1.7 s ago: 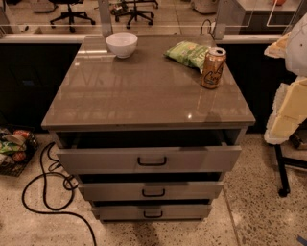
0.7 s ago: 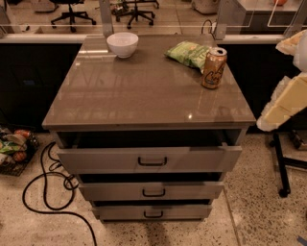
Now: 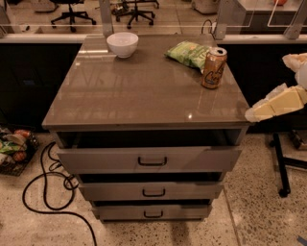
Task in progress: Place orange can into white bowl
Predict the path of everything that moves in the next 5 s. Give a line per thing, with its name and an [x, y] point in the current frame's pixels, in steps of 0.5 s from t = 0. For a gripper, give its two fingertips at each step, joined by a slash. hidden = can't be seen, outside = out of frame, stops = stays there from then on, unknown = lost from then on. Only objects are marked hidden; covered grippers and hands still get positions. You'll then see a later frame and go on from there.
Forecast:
orange can: [213, 68] [213, 68] [213, 68] [213, 68] [213, 68] [213, 68] [213, 68] [213, 68] [213, 68] [210, 69] [204, 71]
robot gripper: [248, 115]/[284, 59] [234, 100]/[278, 52] [219, 84]/[271, 46] [212, 81]/[262, 49] [205, 78]/[253, 51] [196, 74]/[241, 52] [195, 75]/[238, 53] [195, 78]/[237, 56] [192, 77]/[229, 57] [193, 73]/[218, 58] [196, 70]/[209, 60]

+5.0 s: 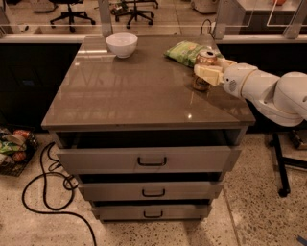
orange can: [204, 71] [203, 71] [199, 65] [185, 39] [168, 17] [152, 3] [141, 2] [130, 2] [123, 7] [119, 14] [116, 22]
robot gripper: [196, 70]/[209, 60] [195, 70]/[207, 60] [191, 65]/[204, 55] [176, 39]/[189, 28] [159, 15]/[172, 10] [142, 0]/[156, 0] [131, 0]/[144, 0] [120, 0]/[133, 0] [113, 4]/[126, 1] [108, 11]/[122, 4] [106, 19]/[119, 12]

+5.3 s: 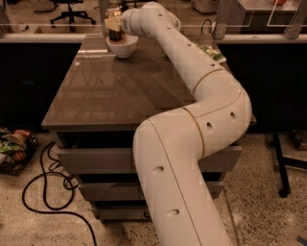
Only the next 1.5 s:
orange can: [115, 26] [118, 31] [119, 34] [120, 35]
robot gripper: [106, 23]/[119, 16] [109, 28]/[122, 21] [111, 30]/[123, 24] [111, 31]/[124, 24]

